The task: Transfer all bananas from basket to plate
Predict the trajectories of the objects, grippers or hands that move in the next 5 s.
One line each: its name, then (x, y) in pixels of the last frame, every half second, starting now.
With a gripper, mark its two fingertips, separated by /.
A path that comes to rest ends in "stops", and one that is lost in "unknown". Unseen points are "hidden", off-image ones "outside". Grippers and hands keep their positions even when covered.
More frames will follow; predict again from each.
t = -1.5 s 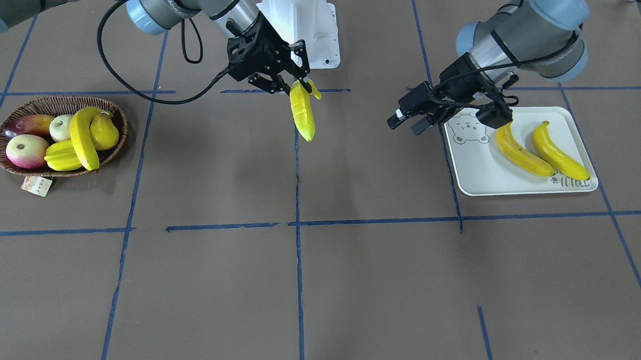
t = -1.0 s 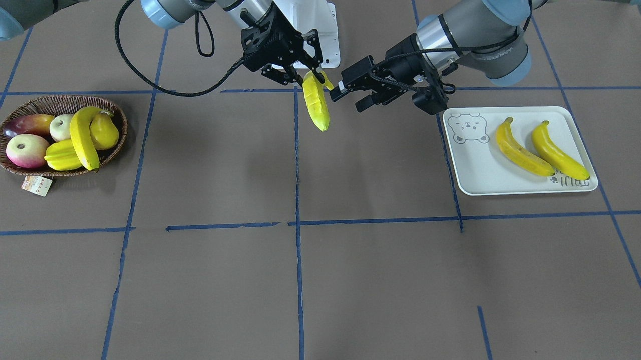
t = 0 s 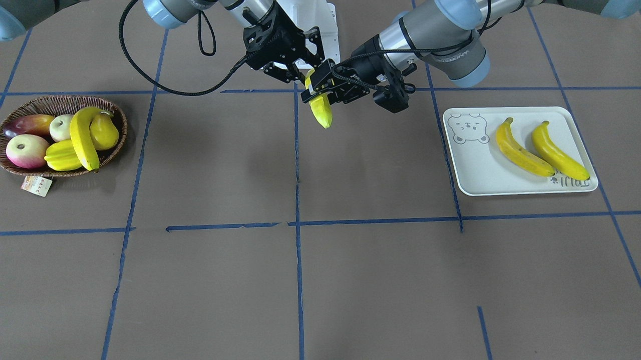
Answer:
greenish-yellow banana: (319, 100) (358, 113) (397, 126) (439, 137) (492, 140) (502, 154) (505, 157) (507, 161) stops
robot's left gripper: (322, 105)/(303, 97) (317, 104)/(308, 100) (357, 127)/(349, 125) (445, 149)/(436, 150) (495, 150)/(486, 154) (516, 155)/(503, 162) (528, 149)/(501, 160) (512, 134)/(485, 140) (495, 133)/(469, 139) (492, 132)/(466, 138) (490, 132)/(464, 138)
robot's right gripper: (325, 79)/(312, 87) (331, 68)/(303, 86) (327, 56)/(294, 79) (315, 57)/(282, 79) (314, 59)/(281, 80) (315, 60)/(282, 80) (309, 65)/(275, 84) (245, 79)/(211, 91) (165, 81)/(127, 93) (105, 90)/(70, 105) (85, 109)/(52, 120)

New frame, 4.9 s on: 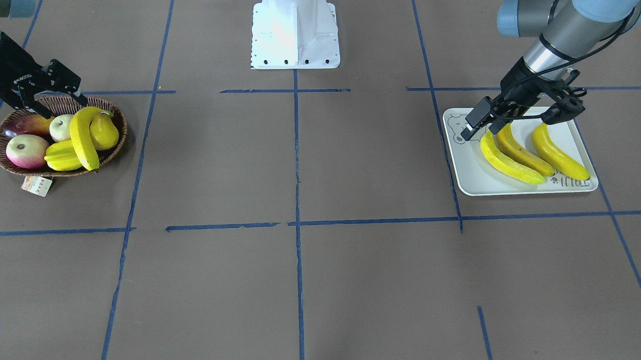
yellow banana: (84, 136) (84, 136) (84, 136) (84, 136) (87, 137) (91, 132) (96, 122) (125, 117) (206, 122) (243, 113) (279, 104)
robot's left gripper: (490, 132)/(465, 138) (490, 132)/(464, 138) (490, 132)/(464, 138) (490, 133)/(464, 138) (490, 132)/(464, 138) (490, 132)/(464, 138) (490, 132)/(464, 138) (487, 132)/(461, 137) (458, 132)/(433, 134) (409, 121)/(386, 120) (366, 111)/(341, 108)
robot's right gripper: (87, 105)/(53, 117) (87, 117)/(55, 126) (94, 121)/(65, 129) (98, 120)/(69, 129) (98, 122)/(73, 129) (94, 125)/(81, 129) (93, 114)/(80, 119) (122, 104)/(110, 112) (218, 109)/(206, 116) (289, 90)/(277, 98) (311, 80)/(299, 88)

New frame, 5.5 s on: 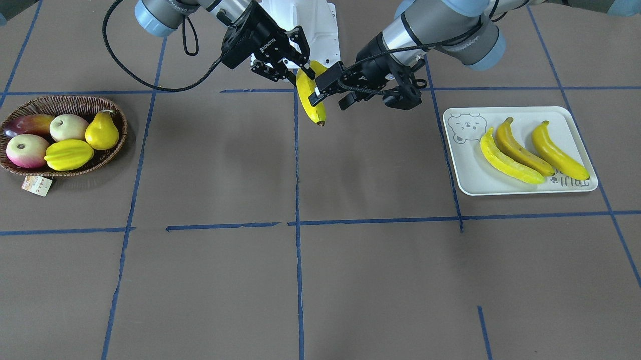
yellow banana: (311, 95) (311, 95) (311, 95) (314, 97) (322, 101) (380, 117) (437, 132) (478, 145) (480, 150) (482, 155) (483, 158)
robot's left gripper: (340, 106)/(313, 102) (328, 103)/(300, 99) (321, 101)/(297, 97) (310, 101)/(301, 99) (321, 110)/(312, 108) (390, 141)/(380, 142) (466, 149)/(457, 151) (479, 152)/(470, 155) (485, 154)/(476, 157) (487, 155)/(478, 158) (495, 148)/(470, 155)
robot's right gripper: (314, 78)/(303, 86) (315, 78)/(303, 86) (315, 78)/(303, 86) (319, 71)/(296, 87) (320, 65)/(291, 85) (316, 61)/(287, 83) (300, 67)/(270, 88) (245, 97)/(212, 112) (199, 122)/(161, 135) (171, 136)/(132, 148) (106, 153)/(60, 163)

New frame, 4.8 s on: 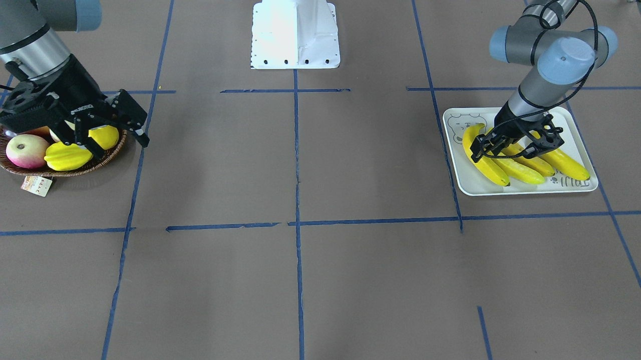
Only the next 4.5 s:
robot's left gripper: (490, 153)/(475, 158) (507, 143)/(479, 150) (587, 144)/(551, 145) outside/(639, 134) outside outside outside outside outside outside
robot's right gripper: (147, 145)/(105, 156) (48, 159)/outside outside outside outside outside outside stops

